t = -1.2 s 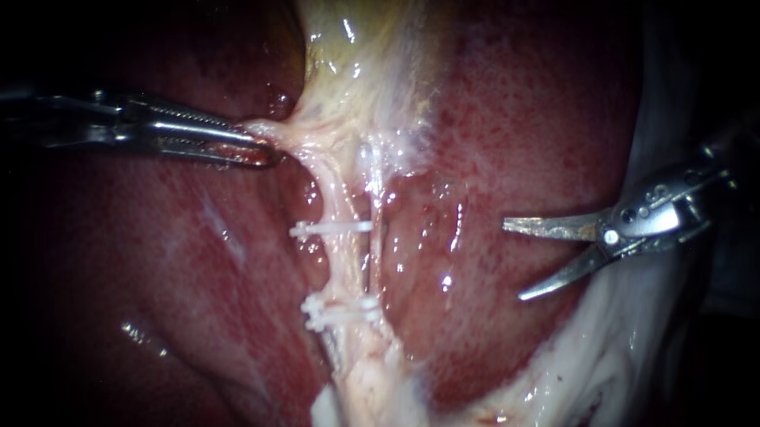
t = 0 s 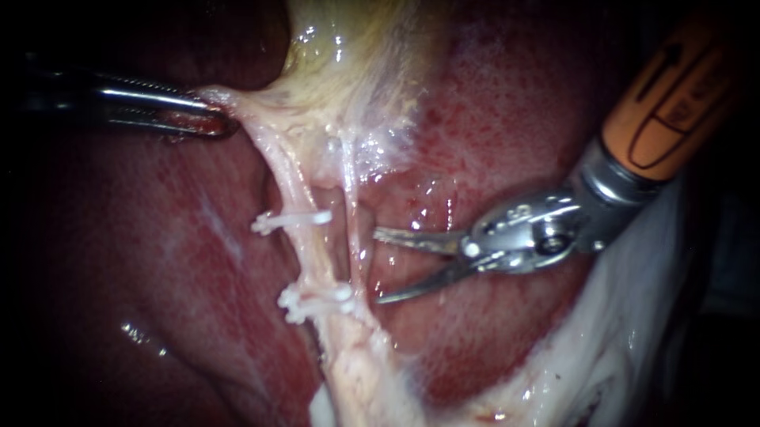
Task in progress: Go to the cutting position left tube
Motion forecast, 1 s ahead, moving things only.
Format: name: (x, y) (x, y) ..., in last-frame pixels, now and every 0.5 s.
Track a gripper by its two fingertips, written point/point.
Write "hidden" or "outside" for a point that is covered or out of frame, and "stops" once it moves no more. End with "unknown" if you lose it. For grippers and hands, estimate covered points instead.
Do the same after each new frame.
right gripper: (374, 234)/(376, 301) (337, 244)/(336, 302) (323, 249)/(323, 301)

